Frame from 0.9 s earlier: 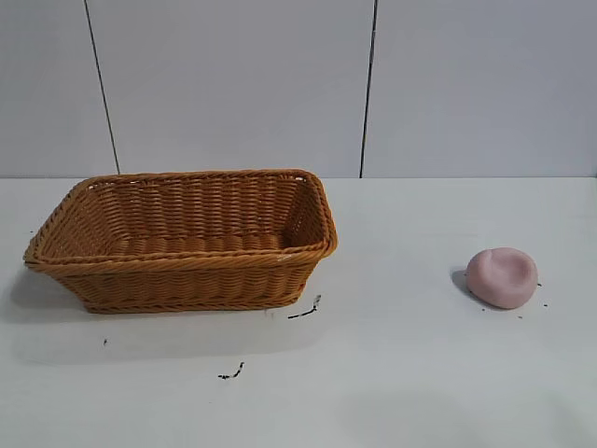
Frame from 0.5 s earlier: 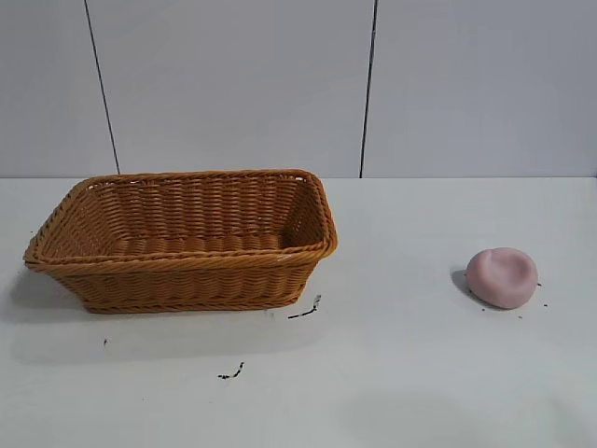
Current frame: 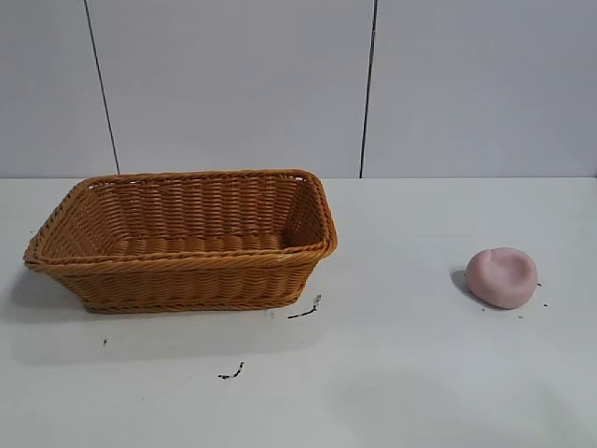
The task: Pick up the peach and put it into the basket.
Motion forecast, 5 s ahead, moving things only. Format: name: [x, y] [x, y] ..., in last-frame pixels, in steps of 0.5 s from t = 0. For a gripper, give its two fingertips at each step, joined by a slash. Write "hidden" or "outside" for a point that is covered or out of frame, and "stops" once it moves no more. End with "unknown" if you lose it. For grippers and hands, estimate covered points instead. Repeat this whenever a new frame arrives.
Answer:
pink peach: [502, 277] [502, 277] [502, 277] [502, 277] [502, 277] [507, 203] [460, 160] [336, 166] [222, 175] [214, 201] [206, 226]
black robot gripper: outside outside outside outside [464, 286]/[550, 284] [486, 212]/[534, 204] [451, 171]/[473, 159] [328, 177]/[346, 164] [215, 190]/[231, 175] [270, 166]/[306, 154] [324, 141]/[380, 132]

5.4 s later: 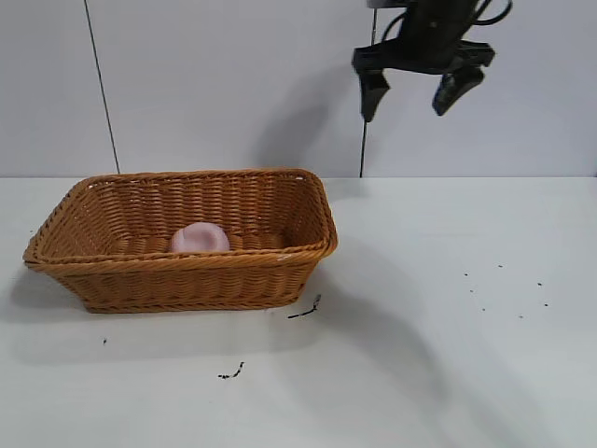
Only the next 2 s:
black robot gripper: [368, 121]/[439, 115] [448, 88]/[532, 86] [496, 68]/[588, 68] outside outside

